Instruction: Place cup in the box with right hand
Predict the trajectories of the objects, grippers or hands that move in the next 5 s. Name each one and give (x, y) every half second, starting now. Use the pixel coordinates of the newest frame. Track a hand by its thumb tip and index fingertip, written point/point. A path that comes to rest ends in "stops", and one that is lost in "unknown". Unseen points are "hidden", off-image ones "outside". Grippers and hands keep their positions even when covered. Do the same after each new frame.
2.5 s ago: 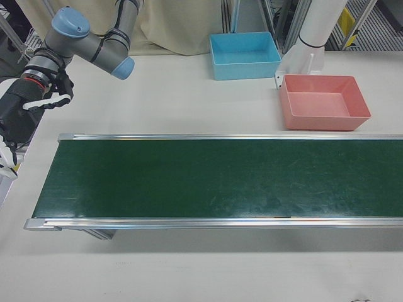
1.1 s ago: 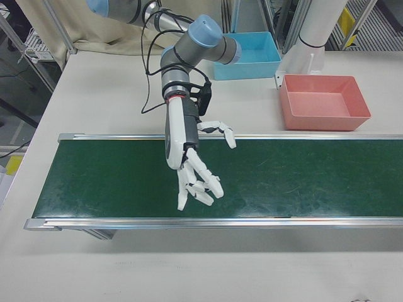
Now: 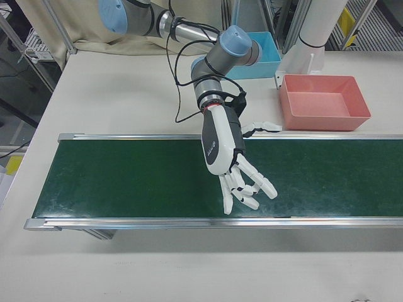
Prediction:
robot hand: (281, 129)/(275, 197) (275, 129)/(269, 200) (268, 128)/(264, 204) (267, 133)/(262, 206) (266, 137)/(260, 208) (269, 136)/(260, 208) (268, 118)/(259, 191) (264, 120)/(245, 193) (260, 120)/(240, 185) (259, 120)/(236, 177) (266, 124)/(249, 180)

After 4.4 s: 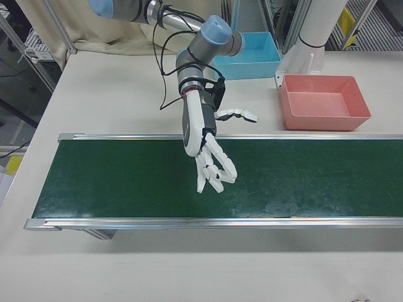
robot hand: (258, 120)/(235, 177) (265, 123)/(247, 178) (274, 134)/(260, 191) (282, 146)/(272, 203) (284, 134)/(275, 209) (284, 133)/(277, 210) (285, 137)/(280, 210) (286, 140)/(282, 211) (287, 142)/(282, 213) stops

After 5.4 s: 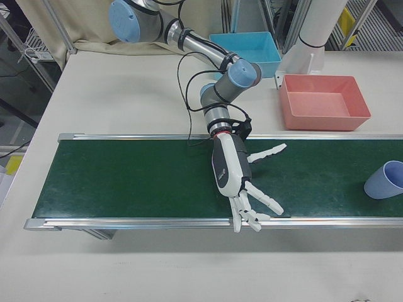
blue plastic cup: (389, 180) (379, 179) (365, 179) (351, 179) (339, 179) (327, 179) (314, 179) (301, 179) (288, 179) (278, 179) (270, 179)
robot hand: (286, 145)/(281, 213) (284, 147)/(279, 215) (285, 147)/(279, 215) (285, 147)/(280, 215) (286, 147)/(281, 215) (286, 147)/(281, 215) (286, 147)/(282, 214) (287, 147)/(283, 214) (288, 147)/(284, 213) (288, 155)/(283, 214) (288, 168)/(282, 215)

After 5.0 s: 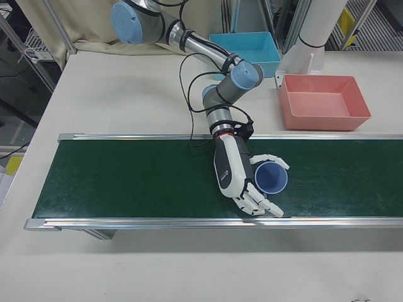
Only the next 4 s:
blue plastic cup: (270, 179) (306, 143) (343, 107) (379, 70) (365, 84) (349, 100) (340, 110) (343, 113) (345, 115)
robot hand: (288, 168)/(281, 215) (318, 131)/(321, 172) (348, 93)/(360, 128) (378, 56)/(399, 85) (379, 49)/(398, 81) (379, 42)/(395, 78) (367, 59)/(382, 96) (340, 111)/(354, 147) (312, 163)/(325, 197)

